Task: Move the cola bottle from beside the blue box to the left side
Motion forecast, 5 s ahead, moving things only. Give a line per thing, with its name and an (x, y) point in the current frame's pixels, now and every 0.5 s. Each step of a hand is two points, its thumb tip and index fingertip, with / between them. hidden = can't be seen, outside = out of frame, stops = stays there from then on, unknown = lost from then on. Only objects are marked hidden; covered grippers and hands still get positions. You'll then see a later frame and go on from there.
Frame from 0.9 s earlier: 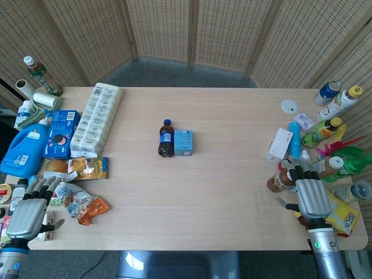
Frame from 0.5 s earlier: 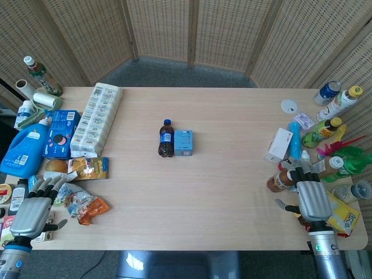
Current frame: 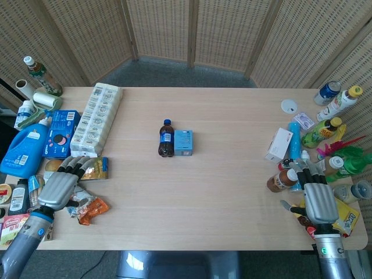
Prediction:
cola bottle with blue cap: (166, 139) (166, 139) (166, 139) (168, 139) (162, 145) (143, 153) (131, 159) (126, 161) (126, 160) (126, 152) (125, 128)
left robot hand: (87, 200)/(96, 159) (120, 180)/(134, 145) (149, 166)/(163, 137) (161, 162)/(176, 133) (153, 168)/(170, 139) (139, 173)/(157, 143) (126, 175)/(144, 145) (126, 176)/(141, 146) (135, 173)/(145, 154) (135, 164)/(142, 156) (132, 138)/(134, 124)
right robot hand: (281, 201)/(291, 163) (292, 203)/(306, 166) (303, 205)/(319, 168) (314, 208)/(333, 171) (310, 206)/(330, 169) (310, 207)/(331, 170) (308, 207)/(330, 170) (309, 208)/(332, 171) (311, 208)/(334, 171) (305, 206)/(326, 170) (292, 205)/(309, 170)

